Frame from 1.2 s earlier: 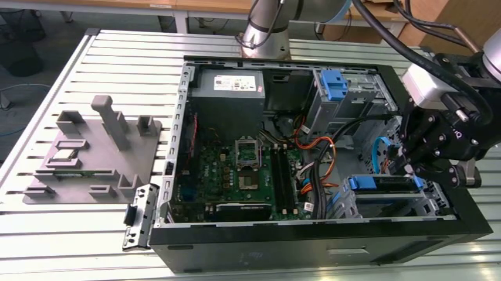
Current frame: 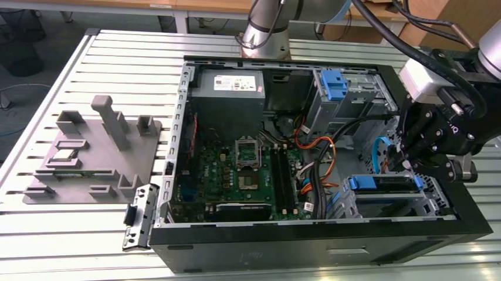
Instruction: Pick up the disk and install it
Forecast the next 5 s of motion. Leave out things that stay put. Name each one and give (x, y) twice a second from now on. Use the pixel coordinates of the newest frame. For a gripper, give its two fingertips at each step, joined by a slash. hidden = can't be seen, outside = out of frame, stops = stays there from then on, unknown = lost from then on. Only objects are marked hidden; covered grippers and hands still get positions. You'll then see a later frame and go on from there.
gripper: (394, 167)/(394, 167) (393, 167)/(394, 167) (394, 166)/(394, 166) (395, 165)/(395, 166) (395, 165)/(395, 165) (393, 161)/(396, 170) (392, 159)/(398, 172) (393, 159)/(398, 171) stops

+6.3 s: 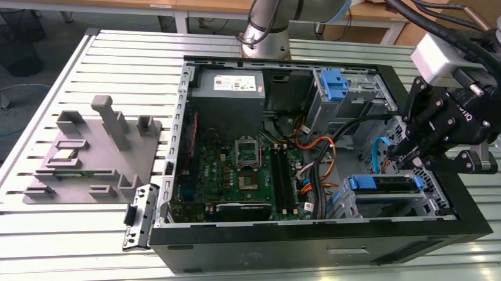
gripper: (398, 154)/(403, 166) (398, 153)/(403, 166) (399, 152)/(404, 165) (399, 152)/(404, 165) (400, 151)/(405, 164) (400, 151)/(406, 164) (400, 151)/(406, 164) (400, 150)/(406, 163) (401, 149)/(407, 162) (398, 145)/(404, 158) (396, 143)/(401, 155)

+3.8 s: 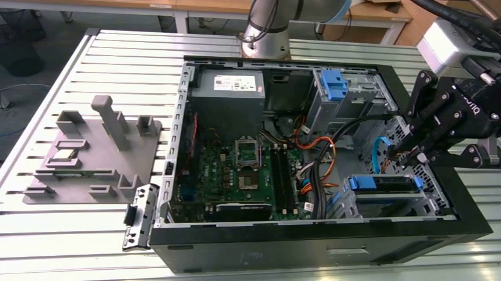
gripper: (401, 150)/(407, 162) (400, 147)/(405, 160) (397, 143)/(402, 156) (394, 143)/(399, 155) (393, 145)/(398, 157) (391, 147)/(396, 159) (388, 151)/(393, 163) (388, 152)/(393, 164) (388, 152)/(393, 164) (390, 156)/(391, 160) (390, 156)/(391, 160)

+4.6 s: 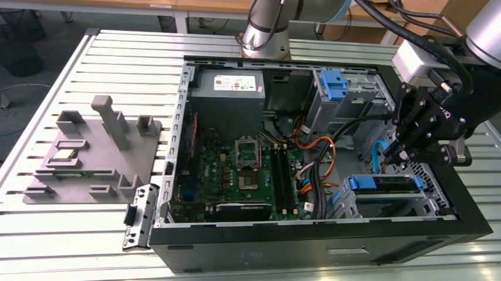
gripper: (390, 156)/(391, 160) (390, 156)/(391, 160) (390, 157)/(391, 161) (389, 161)/(391, 164) (390, 163)/(392, 167) (391, 166)/(392, 170) (390, 168)/(392, 172) (390, 170)/(391, 174) stops

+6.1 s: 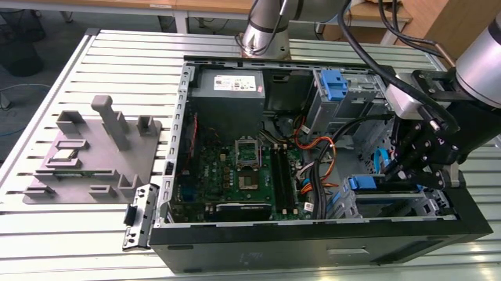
gripper: (390, 174)/(391, 178) (389, 175)/(390, 179) (389, 175)/(390, 179) (389, 175)/(390, 179) (388, 174)/(391, 180) (389, 172)/(392, 180) (392, 168)/(396, 176) (396, 164)/(400, 172) (398, 164)/(401, 172) (403, 164)/(407, 172) (406, 164)/(410, 172)

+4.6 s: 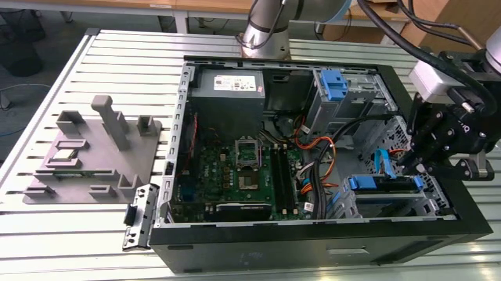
gripper: (404, 164)/(408, 172) (406, 164)/(410, 172) (407, 163)/(410, 171) (407, 163)/(411, 171) (407, 162)/(411, 170) (407, 159)/(410, 167) (407, 159)/(410, 167) (406, 158)/(410, 165) (403, 152)/(407, 160) (401, 149)/(405, 156) (402, 148)/(405, 155)

